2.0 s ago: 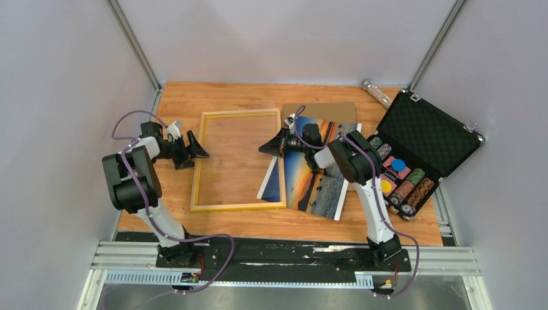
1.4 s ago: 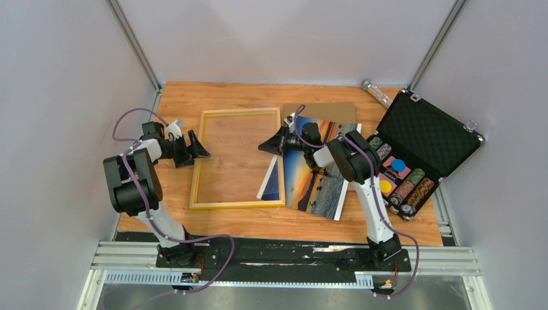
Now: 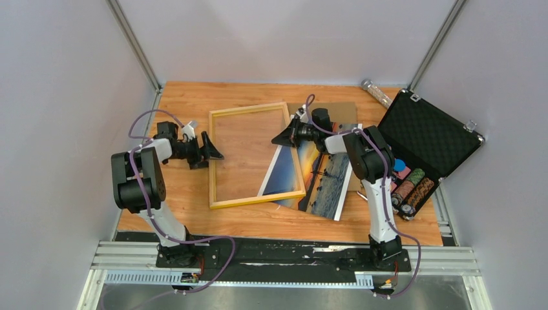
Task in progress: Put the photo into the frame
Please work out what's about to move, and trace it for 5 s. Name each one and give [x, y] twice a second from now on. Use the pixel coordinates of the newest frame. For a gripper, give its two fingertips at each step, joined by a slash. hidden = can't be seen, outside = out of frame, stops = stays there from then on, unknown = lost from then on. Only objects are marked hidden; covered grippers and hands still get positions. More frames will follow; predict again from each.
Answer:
robot's left gripper: [212, 165]/[224, 158] [212, 171]/[225, 164] [208, 171]/[223, 166] [213, 173]/[228, 170] [214, 175]/[229, 172] [215, 177]/[230, 174] [215, 177]/[231, 174] [216, 177]/[231, 174] [216, 177]/[231, 174] [213, 170]/[229, 168] [213, 147]/[230, 146]

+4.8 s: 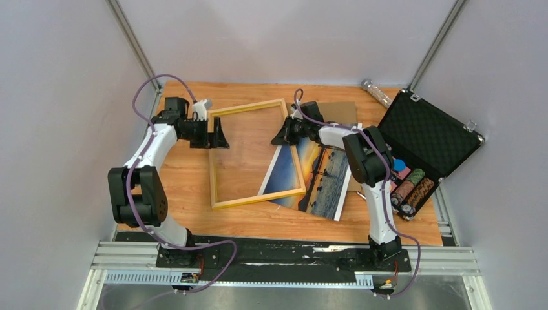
robot's left gripper: [212, 147]/[229, 147] [225, 148]/[241, 146] [246, 151]/[260, 147] [253, 150]/[267, 146] [254, 152]/[268, 148] [254, 152]/[268, 148] [255, 152]/[268, 149] [254, 153]/[268, 149] [254, 153]/[268, 149] [251, 150]/[265, 148] [239, 134]/[255, 135]
robot's right gripper: [272, 143]/[272, 143] [272, 143]/[272, 143] [272, 143]/[272, 143] [272, 143]/[272, 143] [272, 143]/[272, 143] [271, 142]/[274, 144] [272, 141]/[277, 143] [278, 137]/[284, 139] [285, 125]/[292, 126] [291, 131]/[297, 131] [290, 150]/[297, 149]

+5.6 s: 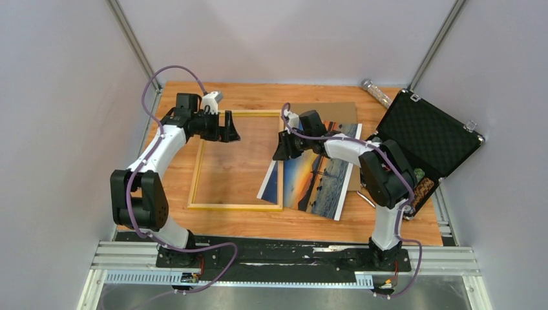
wooden picture frame: [239, 159] [239, 159] [239, 159] [239, 159] [231, 158] [224, 156] [217, 155] stops
robot's left gripper: [222, 136]/[239, 138] [210, 139]/[228, 142] [189, 151]/[210, 154] [182, 149]/[203, 151] [183, 150]/[203, 152] [178, 152]/[199, 152] [177, 151]/[198, 152] [187, 150]/[207, 150] [229, 136]/[245, 144] [264, 141]/[278, 152] [269, 147]/[285, 155]
robot's right gripper: [274, 158]/[279, 156] [266, 157]/[271, 155] [274, 152]/[279, 148] [281, 160]/[286, 157] [277, 161]/[281, 159] [269, 156]/[270, 156] [258, 155]/[259, 154] [259, 161]/[264, 159] [289, 173]/[294, 165] [325, 188]/[332, 181] [335, 204]/[341, 197]

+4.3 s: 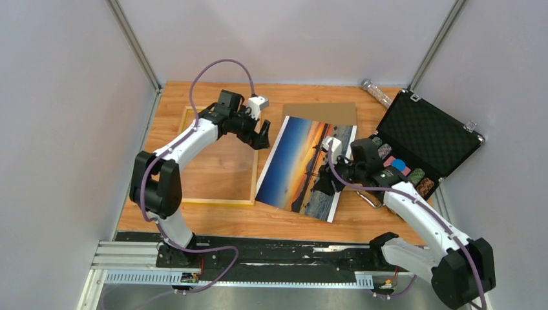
robot's left gripper: [255, 136]/[270, 147] [269, 147]/[284, 155] [268, 149]/[284, 157] [267, 149]/[283, 157] [266, 151]/[283, 158] [266, 151]/[283, 158] [267, 151]/[283, 158] [268, 150]/[284, 157] [270, 150]/[286, 156] [272, 150]/[287, 156] [268, 153]/[284, 159]
robot's right gripper: [314, 187]/[320, 179] [336, 196]/[342, 189] [335, 208]/[342, 200] [333, 205]/[339, 199] [334, 192]/[339, 188] [333, 183]/[337, 183] [334, 177]/[338, 179] [332, 169]/[337, 174] [329, 160]/[334, 164] [328, 156]/[330, 157] [333, 147]/[334, 147]

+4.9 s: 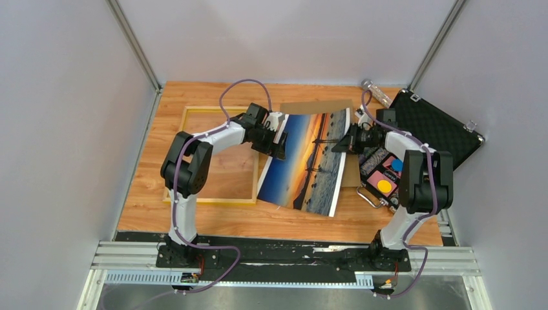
sunset photo: [307, 161] [311, 154] [313, 150] [314, 149] [318, 149] [318, 146] [316, 136] [316, 135] [319, 132] [316, 131] [296, 127]
robot's left gripper: [269, 153]/[285, 159] [259, 143]/[275, 148] [267, 145]/[281, 149] [270, 154]/[285, 159] [261, 156]/[277, 163] [259, 139]/[273, 142] [270, 128]/[278, 132] [277, 125]/[280, 132] [285, 131]/[285, 133] [283, 131]/[283, 131] [276, 127]/[276, 127]
robot's right gripper: [333, 149]/[333, 149] [335, 139]/[335, 139] [337, 134]/[338, 134] [339, 135]/[339, 135] [342, 134]/[342, 134] [339, 131]/[339, 131] [335, 122]/[335, 122] [334, 118]/[334, 118] [335, 115]/[335, 115] [339, 114]/[339, 114] [336, 121]/[340, 121]

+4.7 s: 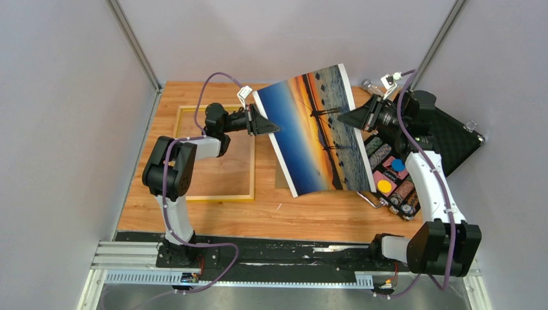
sunset photo: [315, 131] [280, 123] [245, 115] [210, 107] [166, 108] [168, 132] [188, 151] [197, 158] [204, 158] [212, 158] [219, 158]
robot's left gripper: [280, 128]/[280, 128] [270, 124]/[270, 124] [241, 114]/[241, 114] [197, 108]/[197, 108] [149, 107]/[149, 107] [175, 128]/[175, 128] [211, 140]/[211, 140] [227, 151]/[227, 151] [233, 153]/[236, 153] [243, 146]/[245, 145] [251, 137]/[255, 133]
robot's right gripper: [339, 117]/[339, 117] [335, 120]/[342, 122] [335, 121]/[347, 121] [323, 126]/[335, 124] [316, 129]/[328, 128] [316, 130]/[328, 128] [316, 131]/[328, 130] [315, 133]/[328, 132] [303, 136]/[315, 134] [268, 148]/[277, 146] [251, 152]/[259, 153]

